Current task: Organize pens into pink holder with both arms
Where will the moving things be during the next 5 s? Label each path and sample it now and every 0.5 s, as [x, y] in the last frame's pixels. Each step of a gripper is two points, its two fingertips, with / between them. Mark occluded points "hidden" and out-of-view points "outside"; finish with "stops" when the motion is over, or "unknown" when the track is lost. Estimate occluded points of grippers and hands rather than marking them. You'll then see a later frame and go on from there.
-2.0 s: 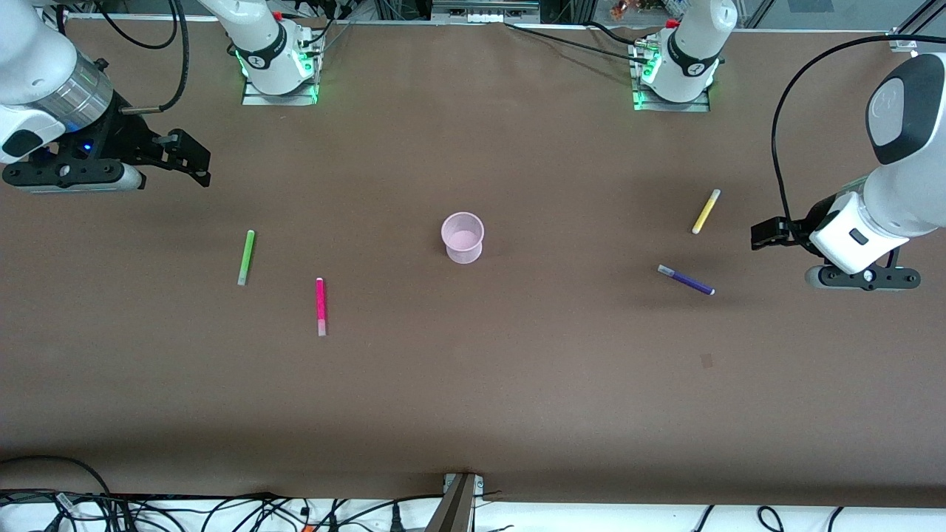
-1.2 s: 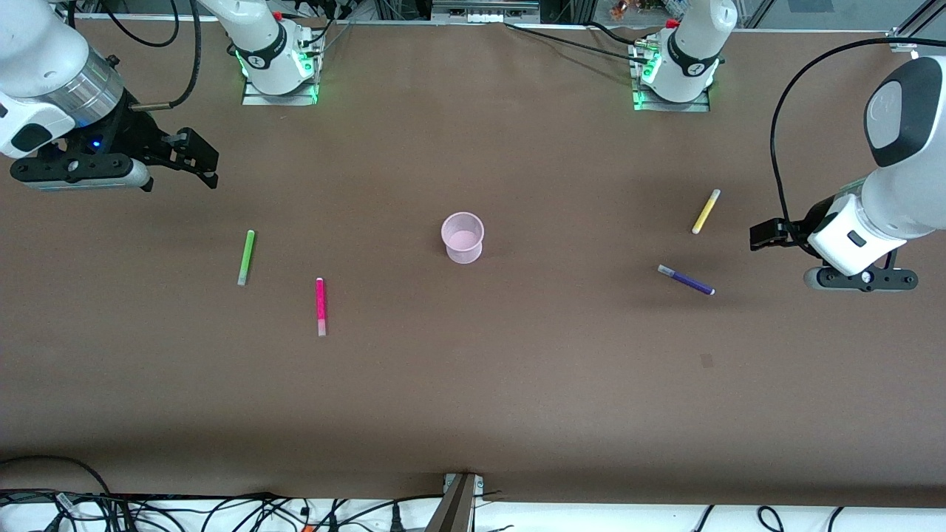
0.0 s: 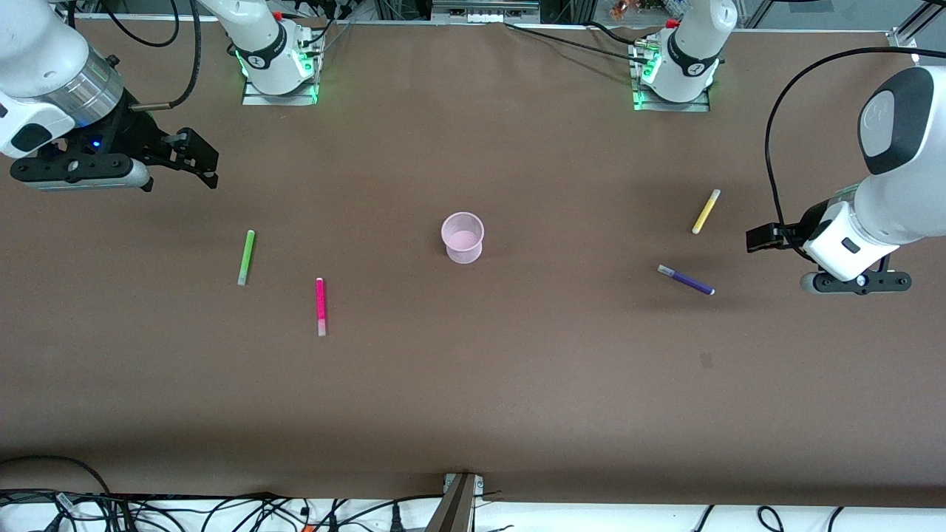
purple pen: [686, 279] [686, 279] [686, 279] [686, 279] [686, 279] [686, 279] [686, 279] [686, 279] [685, 282] [685, 291] [649, 280]
robot's left gripper: [750, 247]/[802, 246] [748, 248]/[799, 243] [731, 262]/[773, 244] [710, 283]/[739, 252] [708, 303]/[721, 266] [697, 307]/[707, 271] [690, 303]/[701, 269] [676, 301]/[687, 268] [677, 299]/[685, 273] [682, 296]/[684, 290] [668, 302]/[670, 295]

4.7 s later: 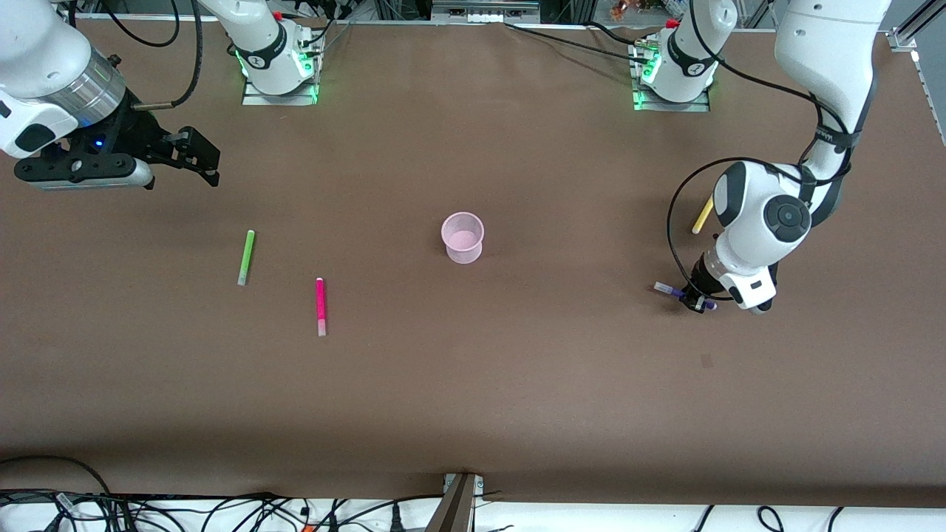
purple pen: [686, 296] [622, 268] [557, 240] [503, 231] [483, 238] [477, 239] [473, 237] [469, 238] stops
robot's left gripper: [681, 302]/[683, 295] [640, 283]/[643, 276] [552, 243]/[556, 236] [501, 234]/[506, 228] [490, 253]/[495, 248] [478, 239]/[484, 235] [479, 241]/[485, 236] [466, 249]/[487, 232] [489, 259]/[521, 229] [585, 280]/[623, 246] [680, 291]/[726, 264]
robot's right gripper: [155, 185]/[214, 182] [155, 185]/[214, 182] [155, 184]/[214, 181] [167, 192]/[223, 190] [183, 203]/[237, 199] [194, 207]/[246, 203] [224, 232]/[271, 227] [273, 261]/[315, 257] [293, 293]/[329, 288] [304, 297]/[335, 293] [306, 281]/[332, 277]

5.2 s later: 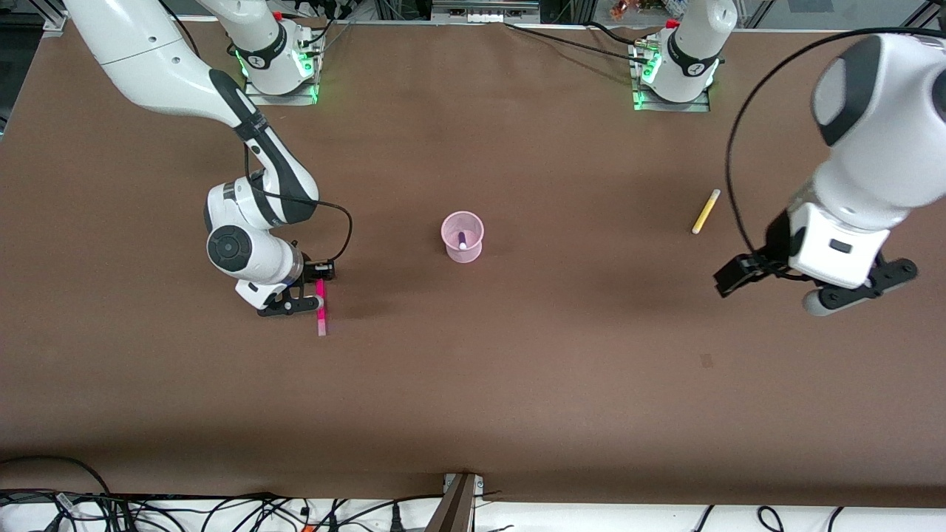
pink pen: [321, 306] [321, 306] [320, 307] [319, 307] [358, 266] [416, 228] [459, 208] [475, 210] [475, 214] [470, 221] [466, 228]
robot's left gripper: [720, 290]/[770, 272] [739, 273]/[791, 272] [751, 261]/[803, 263] [752, 257]/[804, 259] [756, 255]/[810, 257] [762, 253]/[816, 255] [766, 253]/[819, 255] [760, 253]/[813, 255] stops
robot's right gripper: [308, 278]/[328, 275] [305, 285]/[327, 283] [312, 287]/[325, 285] [316, 287]/[323, 286] [355, 244]/[362, 245] [427, 196]/[433, 200] [478, 189]/[483, 196] [490, 194]/[494, 200] [492, 199]/[496, 206] [478, 196]/[494, 226] [416, 244]/[439, 276]

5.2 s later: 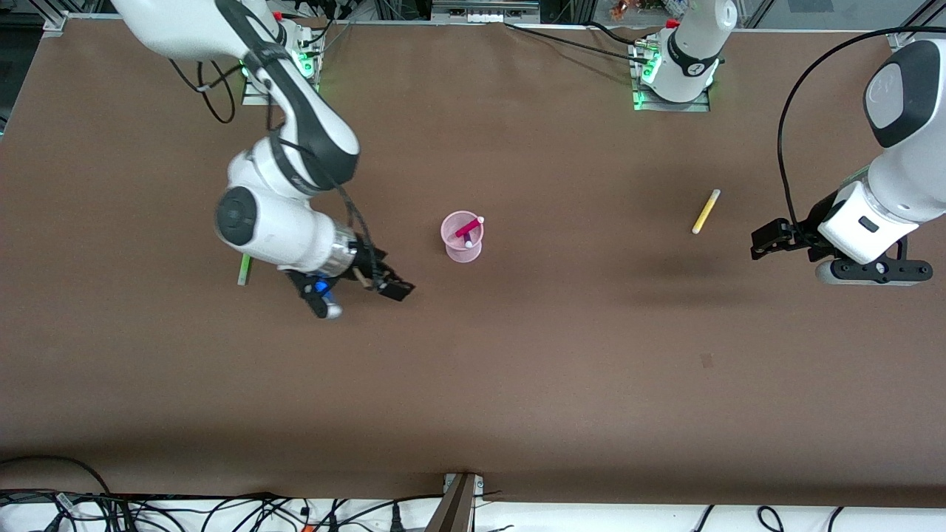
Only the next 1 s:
robot's right gripper: [386, 257]/[412, 286] [257, 224]/[297, 238] [165, 189]/[217, 187]

